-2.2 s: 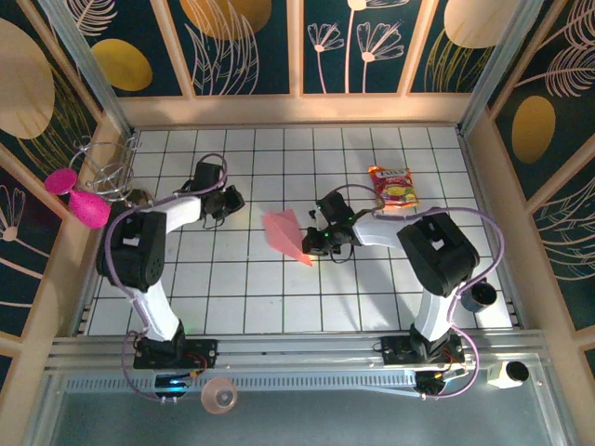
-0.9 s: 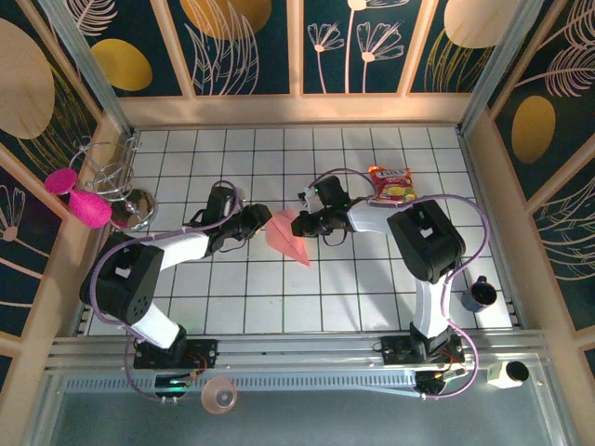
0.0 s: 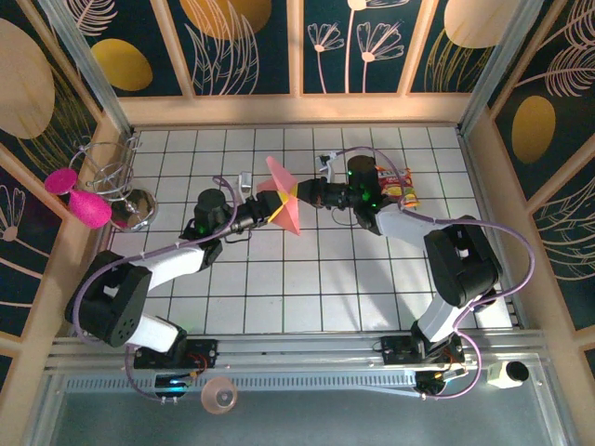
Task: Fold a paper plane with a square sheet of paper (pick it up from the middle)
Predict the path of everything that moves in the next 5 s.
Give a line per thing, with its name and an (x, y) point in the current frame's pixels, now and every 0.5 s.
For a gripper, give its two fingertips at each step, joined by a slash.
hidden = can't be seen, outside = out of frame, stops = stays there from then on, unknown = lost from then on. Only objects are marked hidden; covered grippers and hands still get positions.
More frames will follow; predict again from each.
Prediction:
pink folded paper: (282, 194) (282, 191) (277, 187) (266, 182) (257, 185) (266, 195) (275, 206) (283, 209) (284, 211) (284, 211) (284, 216)
robot's left gripper: (283, 204)/(287, 198) (288, 203)/(290, 200) (288, 202)/(289, 202) (273, 185)/(274, 185) (260, 201)/(261, 201) (266, 213)/(269, 214) (267, 213)/(276, 217) (293, 225)/(307, 224) (291, 216)/(305, 211) (268, 212)/(284, 206) (272, 218)/(284, 213)
robot's right gripper: (290, 192)/(290, 192) (290, 190)/(290, 190) (293, 189)/(297, 193) (333, 178)/(342, 183) (350, 187)/(360, 193) (353, 191)/(362, 197) (353, 192)/(363, 198) (358, 192)/(368, 200) (356, 188)/(366, 196) (350, 191)/(360, 199) (338, 200)/(347, 209)

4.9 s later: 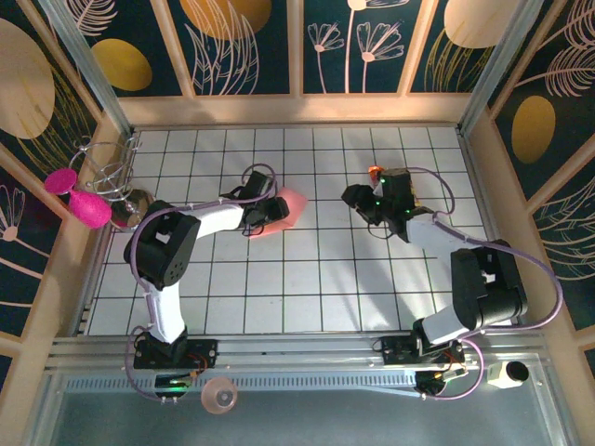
pink folded paper: (282, 214) (291, 225) (293, 226) (294, 226) (296, 222) (301, 217) (309, 214) (314, 217) (315, 221) (317, 224) (320, 228)
robot's left gripper: (269, 217)/(283, 211) (280, 227)/(290, 221) (282, 230)/(291, 223) (283, 230)/(291, 223) (283, 230)/(291, 223) (277, 221)/(288, 214) (285, 218)/(303, 223) (297, 226)/(310, 237) (300, 234)/(308, 244) (301, 236)/(306, 242) (302, 241)/(305, 244)
robot's right gripper: (343, 196)/(353, 205) (306, 226)/(316, 235) (301, 234)/(310, 244) (298, 233)/(304, 240) (300, 230)/(303, 233) (302, 230)/(303, 230) (317, 223)/(317, 223) (322, 222)/(322, 223) (321, 226)/(321, 226) (320, 227)/(320, 227) (331, 215)/(338, 228)

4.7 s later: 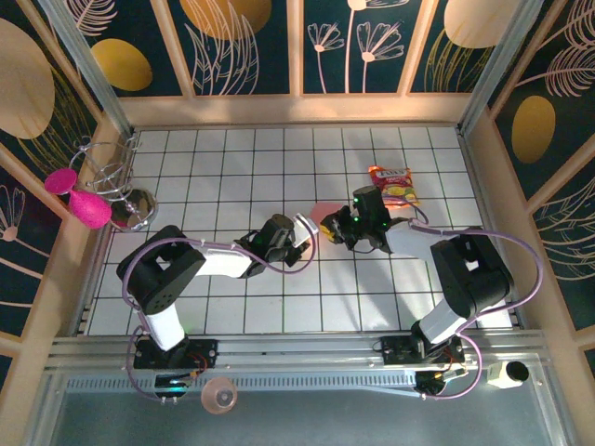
robot's left gripper: (303, 237)/(306, 241) (303, 246)/(305, 249) (308, 250)/(309, 252) (312, 252)/(313, 252) (316, 250)/(317, 250) (318, 249)/(319, 249) (317, 250)/(320, 249) (310, 244)/(317, 243) (302, 238)/(313, 238) (301, 233)/(313, 236) (307, 232)/(322, 240)
robot's right gripper: (320, 226)/(322, 230) (341, 209)/(349, 222) (345, 215)/(355, 226) (345, 219)/(358, 229) (329, 233)/(344, 238) stops

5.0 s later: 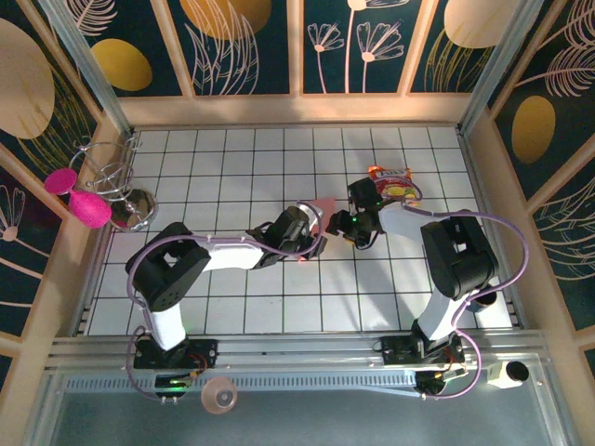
pink folded paper: (316, 224) (317, 227) (322, 229) (326, 230) stops
robot's left gripper: (308, 231)/(322, 239) (308, 240)/(316, 245) (316, 248)/(317, 249) (322, 240)/(322, 241) (323, 247)/(323, 247) (326, 246)/(326, 246) (322, 248)/(325, 248) (312, 242)/(321, 243) (314, 248)/(323, 250) stops
robot's right gripper: (329, 231)/(344, 238) (328, 230)/(344, 237) (336, 216)/(350, 223) (340, 221)/(355, 228) (334, 230)/(351, 237) stops

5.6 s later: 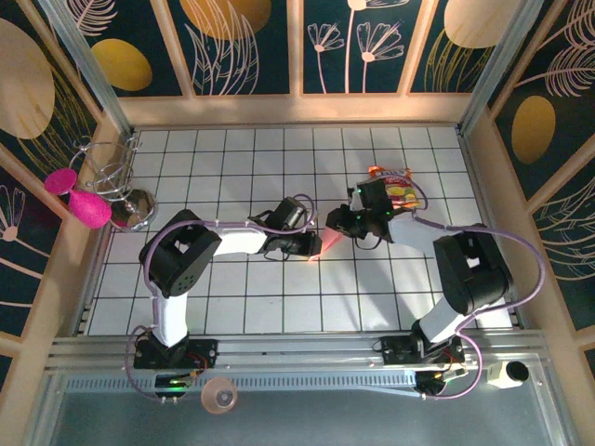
pink folded paper: (330, 233) (330, 233) (330, 233) (328, 233) (321, 231) stops
robot's left gripper: (315, 248)/(319, 249) (315, 249)/(319, 249) (315, 249)/(319, 249) (311, 245)/(316, 245) (311, 228)/(314, 228) (319, 239)/(320, 240) (316, 244)/(316, 244) (312, 249)/(312, 249) (308, 253)/(308, 253) (306, 257)/(306, 257) (297, 266)/(297, 266)
robot's right gripper: (326, 223)/(330, 225) (327, 230)/(330, 231) (330, 233)/(333, 235) (328, 233)/(331, 234) (320, 231)/(322, 232) stops

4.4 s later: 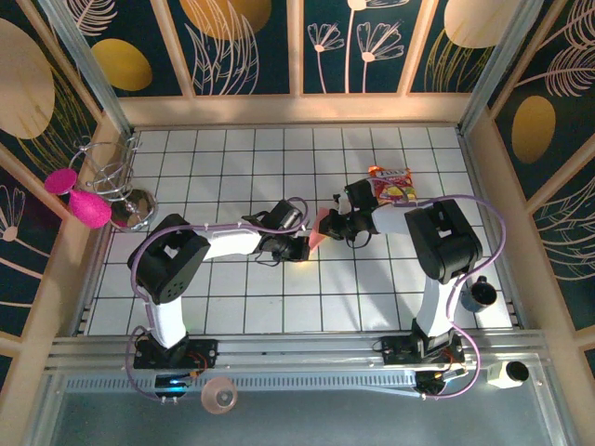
robot's left gripper: (306, 257)/(306, 257) (299, 265)/(299, 265) (309, 238)/(309, 238) (307, 249)/(307, 249) (307, 249)/(307, 249) (311, 241)/(311, 241) (314, 239)/(314, 239) (313, 240)/(313, 240) (312, 240)/(312, 240) (311, 238)/(316, 237) (268, 220)/(289, 215)
robot's right gripper: (318, 232)/(319, 232) (318, 232)/(319, 232) (317, 232)/(318, 232) (317, 231)/(318, 232) (329, 221)/(330, 221) (330, 221)/(331, 221) (329, 221)/(329, 221) (335, 215)/(335, 215) (339, 210)/(339, 210) (342, 189)/(344, 190) (319, 213)/(335, 219)

